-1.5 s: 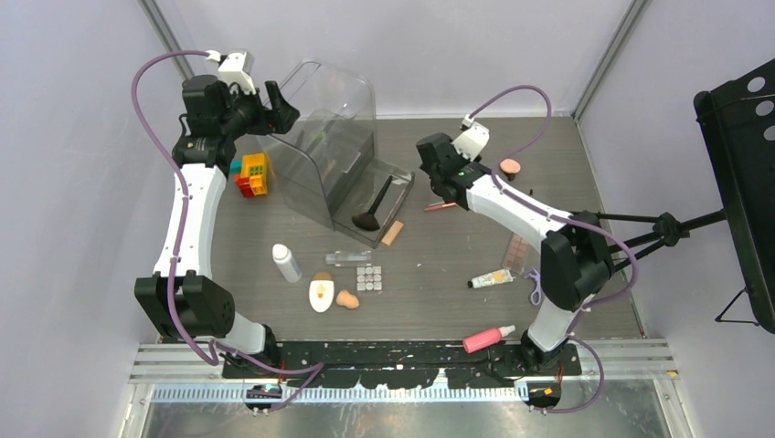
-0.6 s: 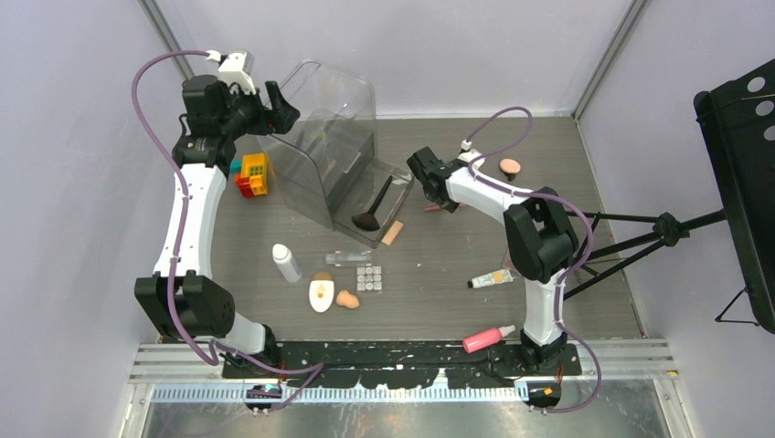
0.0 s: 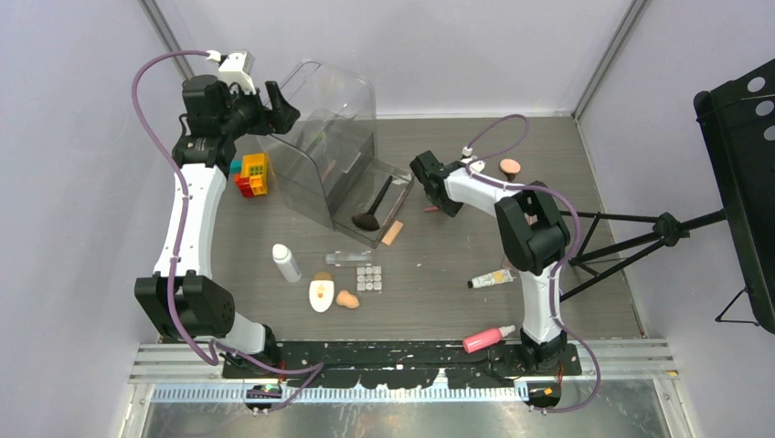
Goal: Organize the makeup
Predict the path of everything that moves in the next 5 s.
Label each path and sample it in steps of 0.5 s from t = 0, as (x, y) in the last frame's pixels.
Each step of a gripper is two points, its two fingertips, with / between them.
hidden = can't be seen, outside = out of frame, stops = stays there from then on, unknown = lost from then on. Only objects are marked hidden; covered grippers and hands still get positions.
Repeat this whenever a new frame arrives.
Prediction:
slim pink makeup brush: (442, 206) hidden hidden (379, 203) (383, 209) stops
robot's right gripper: (446, 203)/(455, 210) (450, 209)/(454, 211) (461, 192)/(464, 194) (385, 188)/(388, 189) (377, 190)/(388, 196) (418, 171)/(429, 178) (435, 177)/(445, 183) (442, 183)/(451, 188) (447, 188)/(449, 190) (452, 192)/(452, 192) (420, 186)/(420, 187)

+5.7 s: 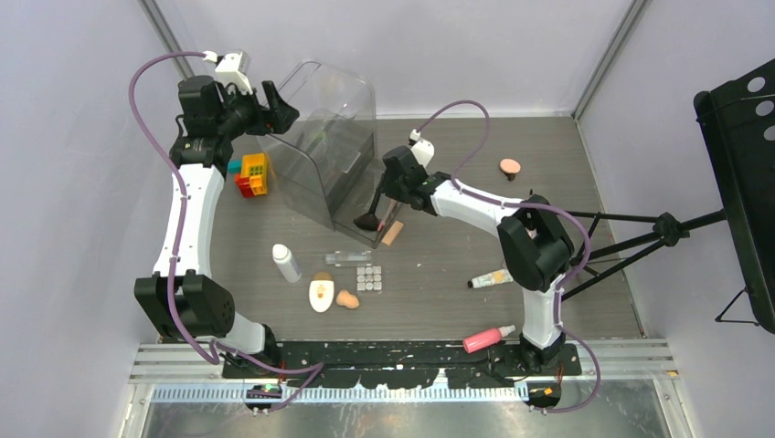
thin pink brow brush with black tip: (530, 207) hidden hidden (530, 207) (530, 207) (527, 206) (497, 198) (430, 185) (391, 189) (389, 203) (389, 203)
robot's right gripper: (383, 183)/(395, 189) (465, 185)/(477, 193) (504, 198)/(523, 208) (518, 197)/(535, 202) (526, 205)/(539, 210) (526, 206)/(529, 208) (508, 203)/(509, 204) (421, 179)/(421, 179) (381, 184)/(387, 187) (409, 175)/(422, 178) (495, 180)/(509, 187)

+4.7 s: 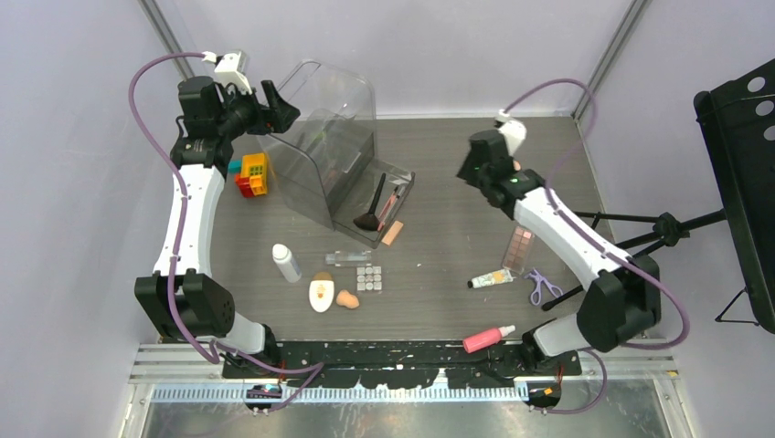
robot's right gripper: (465, 168)/(479, 174) (502, 177)/(518, 185) (511, 175)/(527, 185) (518, 159)/(530, 171) (513, 164)/(524, 174) (508, 181)/(521, 191) (522, 231)/(537, 243) (526, 252)/(540, 263) (530, 259)/(543, 270) (530, 264)/(540, 273) (540, 261)/(543, 263)

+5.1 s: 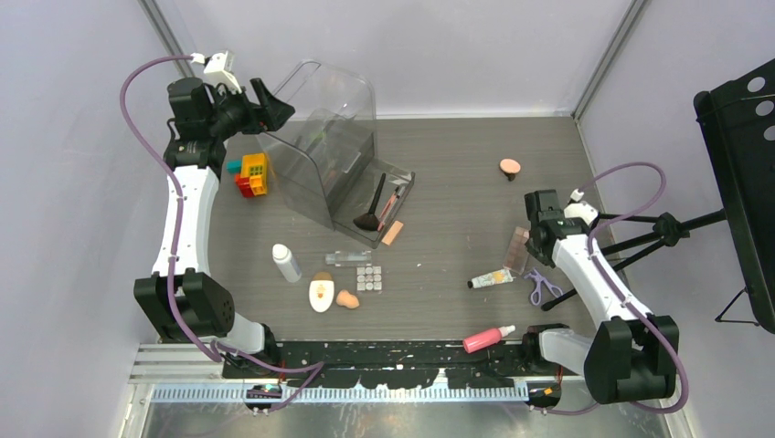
purple scissor-handled tool: (541, 287) (541, 287) (541, 285) (540, 283) (540, 282) (539, 280) (529, 265) (493, 242) (419, 212) (370, 192) (364, 196)
robot's right gripper: (543, 255)/(545, 257) (532, 261)/(543, 269) (531, 268)/(534, 271) (530, 238)/(532, 240) (524, 257)/(533, 264) (526, 269)/(529, 271) (524, 265)/(526, 266) (487, 231)/(489, 233) (397, 196)/(399, 197) (357, 183)/(362, 184) (369, 193)/(379, 194)

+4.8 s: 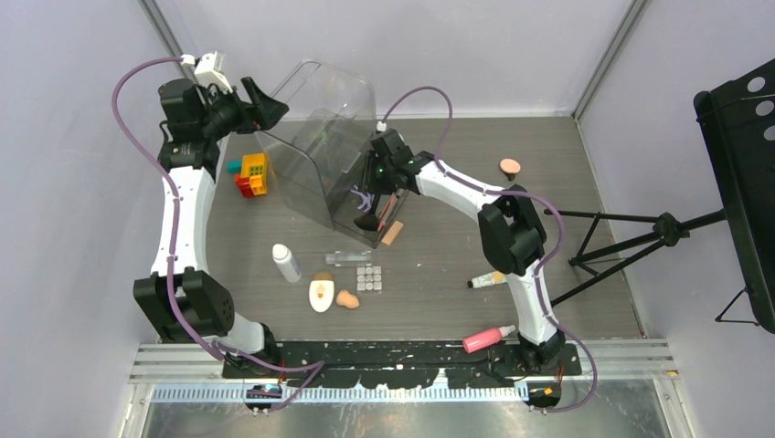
orange makeup sponge: (348, 299) (348, 299) (348, 299) (348, 299) (348, 299) (348, 299) (347, 299) (347, 300) (349, 288) (355, 256) (361, 225)
robot's right gripper: (360, 190)/(369, 191) (381, 187)/(391, 188) (448, 186)/(461, 190) (475, 221)/(492, 226) (459, 237)/(475, 241) (395, 254)/(408, 251) (346, 293)/(358, 285) (347, 299)/(358, 291) (347, 301)/(352, 298) (346, 284)/(350, 281) (364, 228)/(369, 226)

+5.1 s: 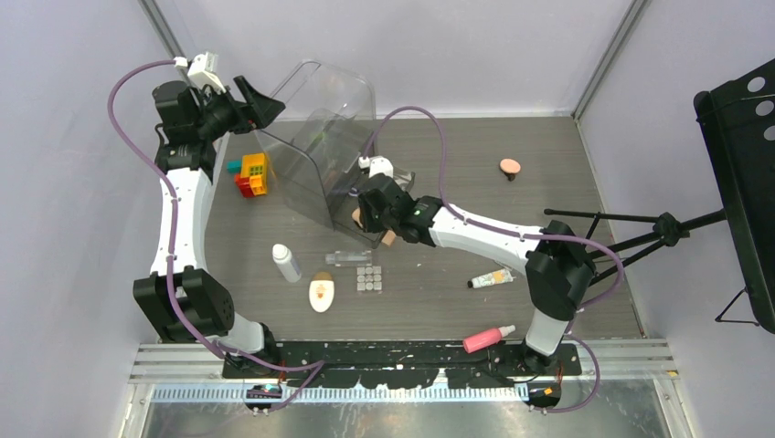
orange makeup sponge: (362, 218) hidden hidden (385, 198) stops
round peach kabuki brush: (510, 168) (510, 168) (510, 168) (510, 168) (510, 168) (510, 168) (510, 168) (510, 169) (503, 172) (450, 177) (397, 181)
robot's right gripper: (362, 219)/(370, 217) (361, 205)/(378, 202) (394, 200)/(412, 199) (443, 188)/(461, 191) (476, 185)/(494, 190) (493, 158)/(509, 161) (499, 162)/(514, 161) (502, 171)/(514, 168) (506, 168)/(509, 168) (469, 138)/(473, 138) (374, 166)/(378, 165)

